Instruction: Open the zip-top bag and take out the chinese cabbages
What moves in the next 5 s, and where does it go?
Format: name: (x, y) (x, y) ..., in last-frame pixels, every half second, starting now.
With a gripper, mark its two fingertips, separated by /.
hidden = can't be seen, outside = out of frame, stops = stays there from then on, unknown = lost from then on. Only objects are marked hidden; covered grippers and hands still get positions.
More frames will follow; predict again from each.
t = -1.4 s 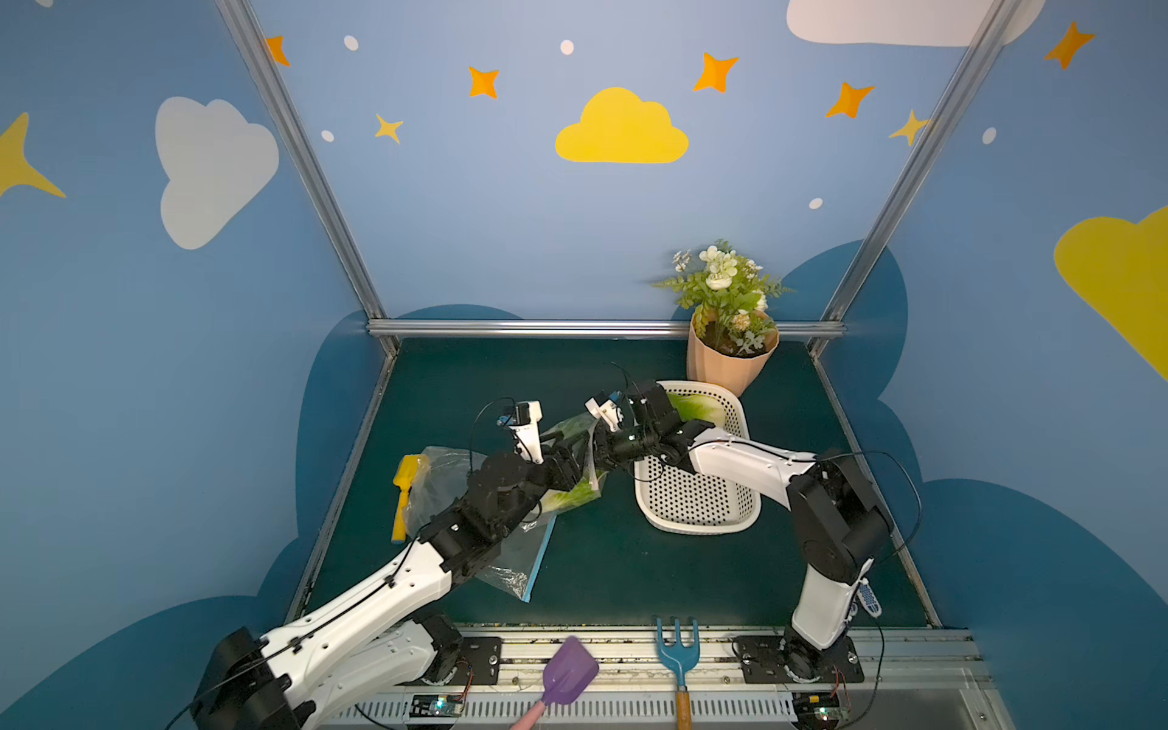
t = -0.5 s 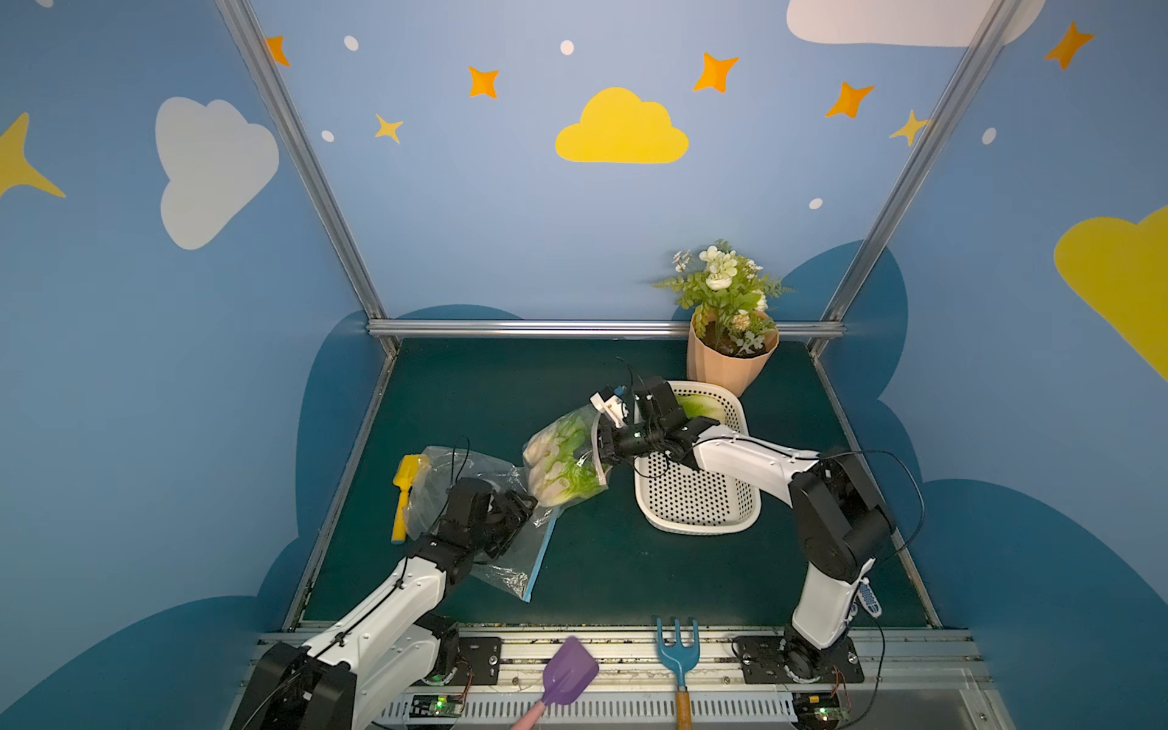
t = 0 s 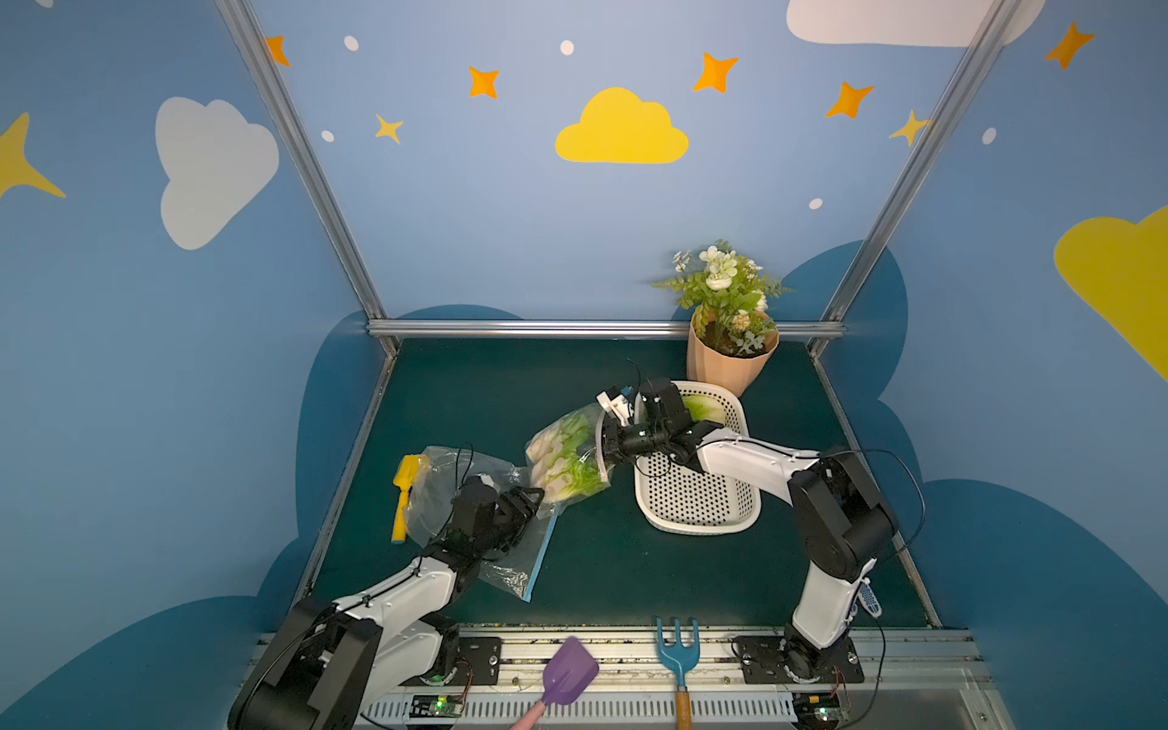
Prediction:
clear zip-top bag with pink dots: (566, 458) (566, 460) (567, 461) (563, 466) (551, 477) (546, 485) stops
chinese cabbage: (571, 471) (573, 468) (574, 465) (589, 460) (619, 452) (656, 453) (693, 462) stops
chinese cabbage: (558, 442) (558, 445) (557, 449) (554, 453) (548, 458) stops
robot's left gripper: (532, 515)/(544, 494) (534, 498)/(542, 485) (530, 487)/(530, 487) (506, 492)/(506, 492) (486, 499)/(486, 499) stops
robot's right gripper: (577, 452)/(577, 452) (574, 447)/(574, 447) (574, 445)/(574, 445) (586, 450)/(586, 450) (606, 444)/(606, 444) (668, 427)/(668, 427) (701, 451)/(701, 451) (702, 442)/(702, 442) (707, 429)/(726, 439) (707, 434)/(723, 436) (632, 485)/(632, 485)

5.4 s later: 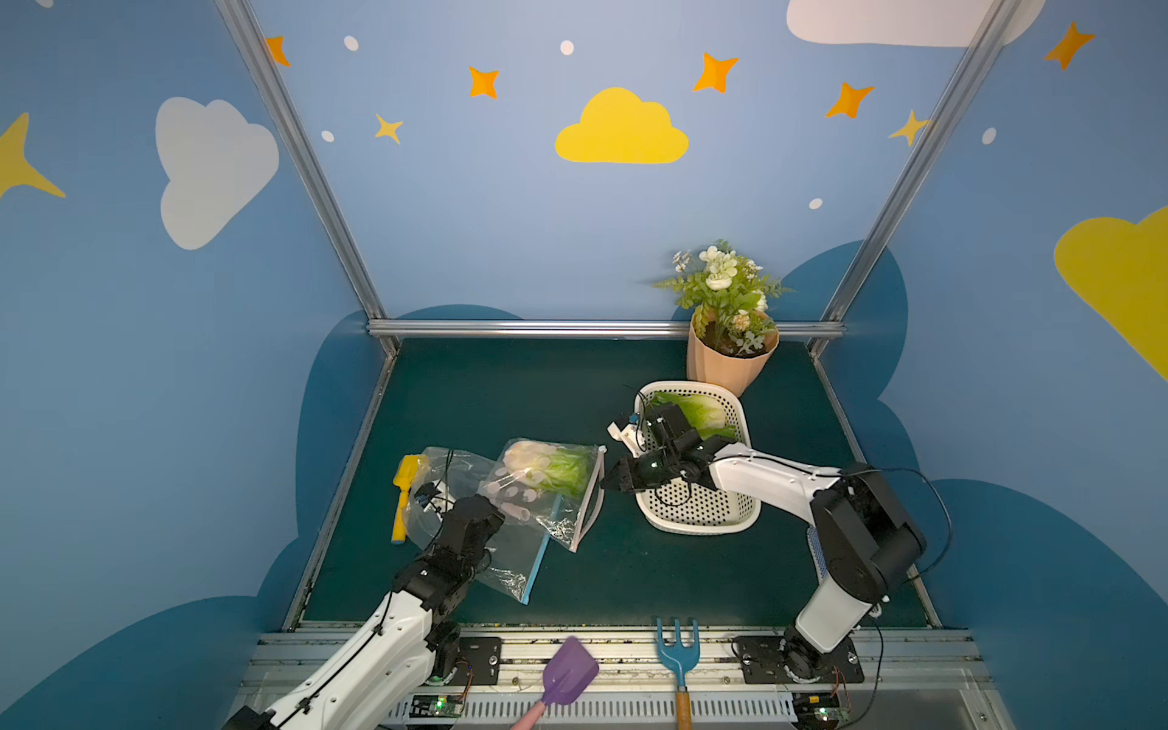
clear zip-top bag with pink dots: (549, 487) (546, 485) (548, 480) (548, 474) (550, 469) (561, 464) (568, 448) (560, 441) (560, 438) (560, 438) (551, 435)
chinese cabbage: (548, 465) (546, 465) (544, 464) (543, 460) (548, 457) (572, 453) (578, 440) stops
robot's left gripper: (486, 501)/(486, 501) (488, 505)/(488, 505) (489, 503)/(489, 502) (493, 502)/(493, 501) (488, 499)/(488, 499) (471, 501)/(490, 480) (454, 450)/(479, 428) (491, 443)/(502, 418) (514, 445)/(519, 420) (521, 438)/(523, 429) (515, 434)/(515, 434)
robot's right gripper: (600, 486)/(601, 486) (575, 482)/(586, 482) (560, 476)/(577, 474) (552, 467)/(564, 467) (564, 464)/(564, 464) (575, 457)/(575, 457) (587, 450)/(587, 449) stops

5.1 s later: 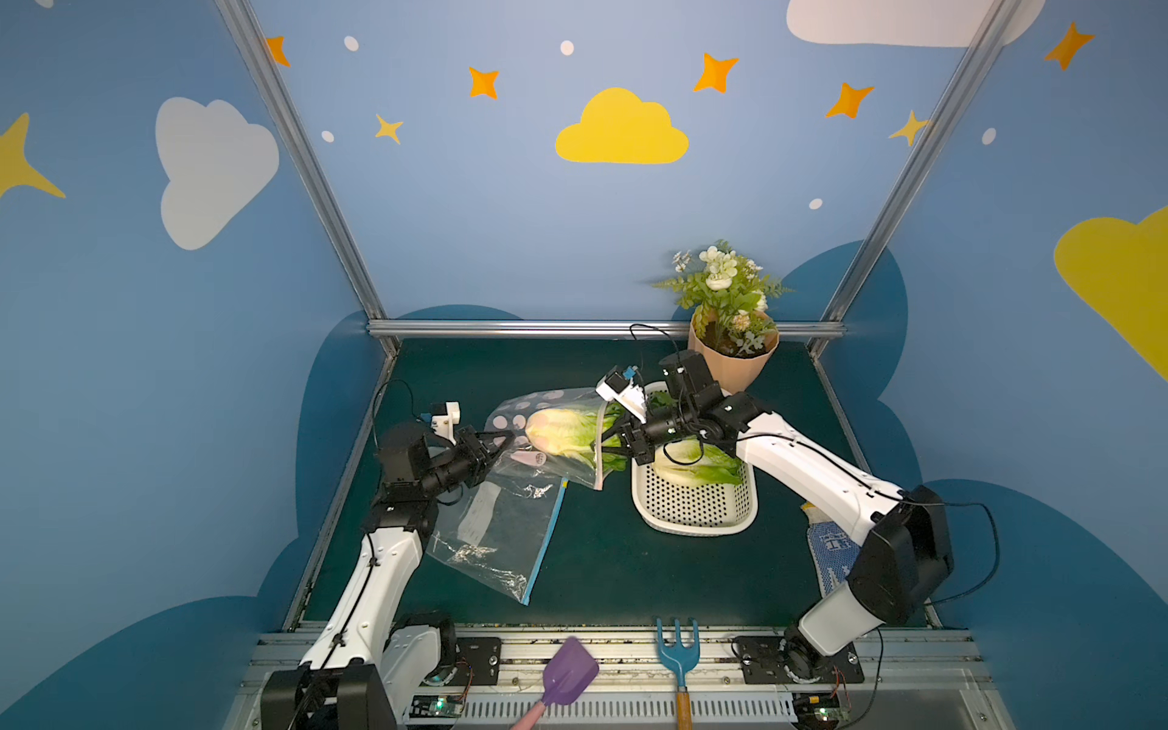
clear zip-top bag with pink dots: (549, 434) (540, 430) (536, 429) (518, 447) (523, 449) (531, 449) (538, 451) (540, 453) (537, 456) stops
chinese cabbage: (577, 434) (598, 433) (627, 436) (657, 453) (681, 475) (684, 487) (688, 496) stops
robot's left gripper: (512, 435)/(512, 435) (500, 433)/(500, 433) (494, 436)/(494, 435) (496, 430)/(496, 430) (499, 427)/(499, 427) (510, 426)/(510, 426) (512, 435)/(513, 434) (504, 447)/(522, 428) (483, 448)/(513, 423) (415, 427)/(456, 398) (400, 461)/(444, 439)
robot's right gripper: (592, 446)/(592, 446) (603, 443)/(603, 443) (635, 446)/(635, 446) (669, 468)/(670, 468) (687, 483)/(687, 483) (691, 497)/(691, 497) (694, 502)/(700, 502) (696, 492)/(722, 491) (713, 478)/(748, 476) (743, 426)/(788, 424) (763, 435)/(806, 440)

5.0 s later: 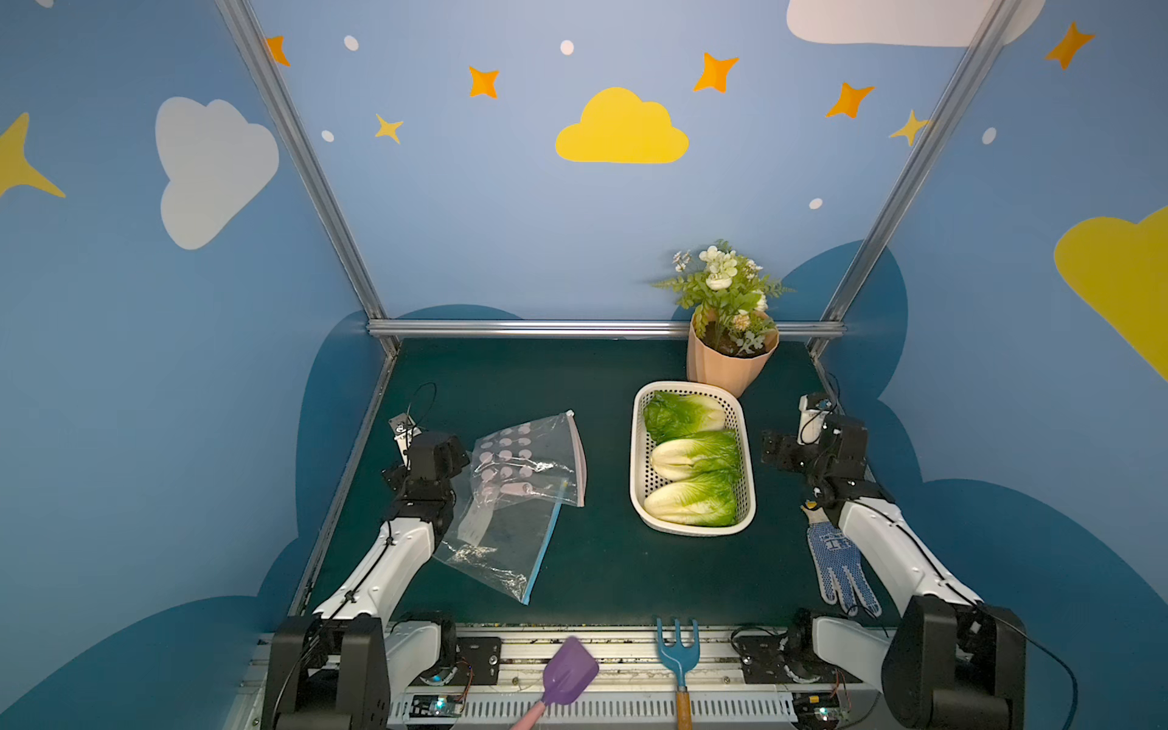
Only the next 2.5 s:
robot's left gripper: (400, 461)/(444, 439) (413, 465)/(457, 448) (427, 460)/(470, 447) (430, 448)/(472, 436) stops
robot's right gripper: (763, 435)/(806, 440) (750, 446)/(790, 448) (732, 446)/(770, 441) stops

